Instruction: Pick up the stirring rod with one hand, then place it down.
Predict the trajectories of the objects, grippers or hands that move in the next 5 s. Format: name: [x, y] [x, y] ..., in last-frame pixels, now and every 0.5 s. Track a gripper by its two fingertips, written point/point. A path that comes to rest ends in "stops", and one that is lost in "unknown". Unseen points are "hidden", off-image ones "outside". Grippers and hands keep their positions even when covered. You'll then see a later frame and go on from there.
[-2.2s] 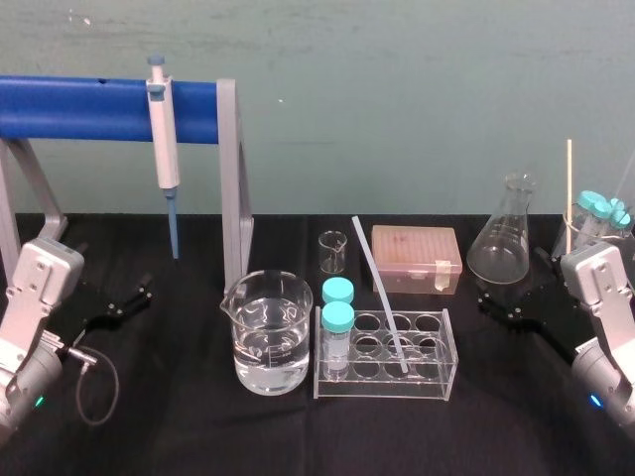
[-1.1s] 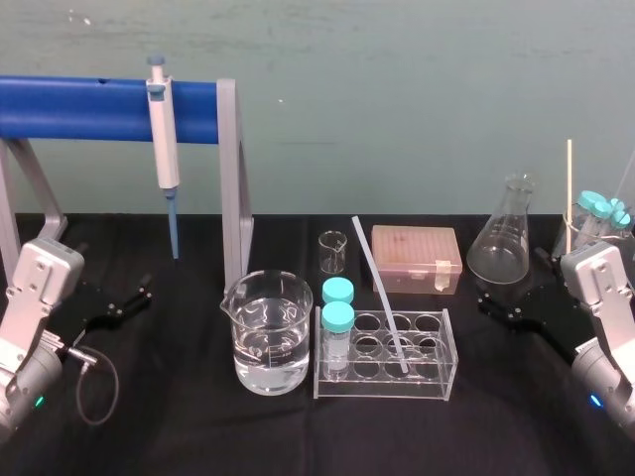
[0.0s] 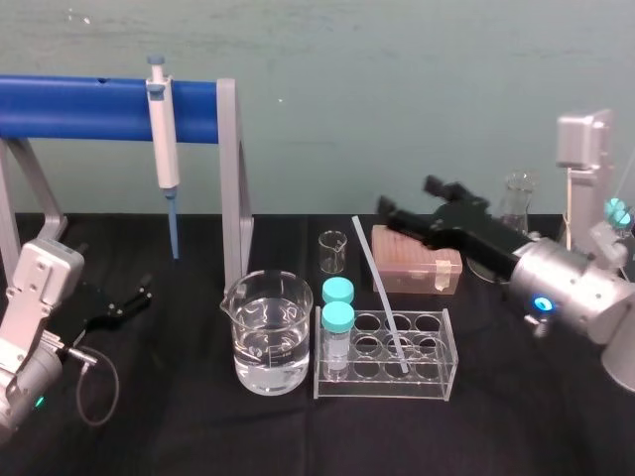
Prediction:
white translucent stirring rod: [382, 295] [382, 295] [382, 295] [382, 295] [382, 293] [382, 292] [391, 278] [413, 247] [451, 169] [460, 172] [459, 178]
robot's right gripper: [383, 200]/[428, 182] [326, 238]/[370, 217] [327, 256]/[370, 236] [328, 255]/[369, 236] [338, 250]/[360, 240] [350, 247]/[354, 245] [362, 234]/[367, 231] [389, 204]/[393, 202] [447, 103]/[452, 101] [452, 112]/[457, 110] [448, 120]/[453, 118]

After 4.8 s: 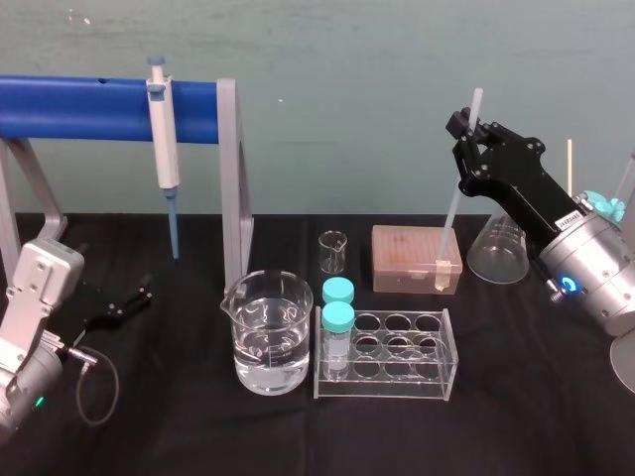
white translucent stirring rod: [459, 177] [457, 180] [457, 180] [453, 183] [451, 185] [451, 186] [433, 212] [414, 237] [401, 259] [394, 276] [392, 284]
robot's right gripper: [449, 117]/[454, 115] [446, 122]/[451, 120] [446, 123]/[451, 121] [442, 126]/[447, 124] [440, 128]/[445, 126] [440, 128]/[445, 127] [415, 157]/[419, 154] [395, 188]/[398, 185] [381, 210]/[384, 207] [372, 232]/[375, 230] [370, 240]/[374, 237]

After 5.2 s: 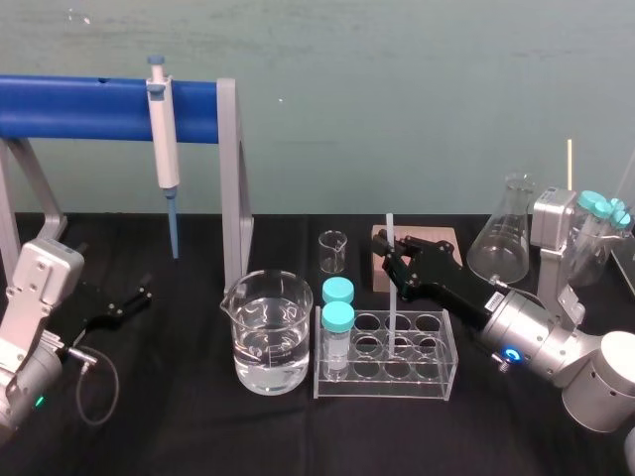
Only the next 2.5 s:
robot's right gripper: [371, 240]/[374, 237] [363, 241]/[375, 232] [354, 247]/[382, 225] [404, 201]/[452, 180] [473, 258]/[527, 250] [474, 255]/[529, 247]

